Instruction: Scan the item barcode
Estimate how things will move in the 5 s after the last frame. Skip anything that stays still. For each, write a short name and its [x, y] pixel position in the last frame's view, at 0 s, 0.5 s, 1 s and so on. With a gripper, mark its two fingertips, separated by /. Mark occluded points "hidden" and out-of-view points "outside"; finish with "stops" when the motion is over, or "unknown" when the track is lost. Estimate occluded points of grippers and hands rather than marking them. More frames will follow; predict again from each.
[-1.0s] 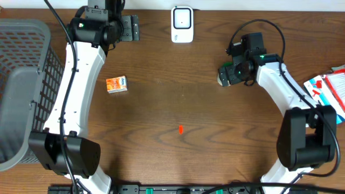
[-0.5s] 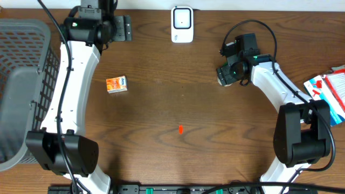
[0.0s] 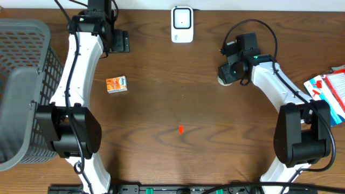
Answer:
white jar with green lid: [226, 74] [263, 63] [302, 65] [321, 66] [319, 53] [313, 58] [318, 66] [320, 69] stops
robot's left gripper: [103, 45]/[127, 44] [109, 55]/[132, 54] [106, 70]/[129, 66] [104, 70]/[129, 65] [105, 81]/[129, 77] [107, 82]/[131, 76] [118, 82]/[142, 78] [122, 82]/[146, 78] [122, 82]/[146, 78] [116, 81]/[141, 79] [113, 77]/[137, 75]
robot's right gripper: [222, 75]/[235, 70] [265, 58]/[281, 57] [296, 62]/[314, 64] [322, 64]/[339, 69] [314, 50]/[329, 54] [307, 55]/[321, 61] [314, 63]/[328, 70] [312, 61]/[333, 72] [321, 39]/[343, 50] [332, 24]/outside [301, 31]/[325, 40]

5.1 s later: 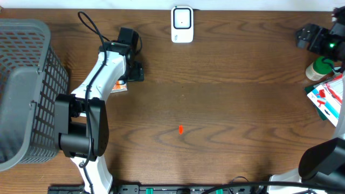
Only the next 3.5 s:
robot's left gripper: [113, 79]/[137, 77] [107, 81]/[131, 77] [108, 89]/[130, 83] [111, 89]/[133, 83] [112, 89]/[131, 83] [116, 88]/[130, 84] [120, 85]/[133, 81] [143, 54]/[156, 51]
robot's right gripper: [295, 32]/[319, 41] [285, 35]/[309, 43] [285, 37]/[309, 44] [284, 38]/[309, 45] [284, 39]/[308, 46] [284, 39]/[309, 46] [286, 39]/[311, 46] [287, 40]/[312, 47]

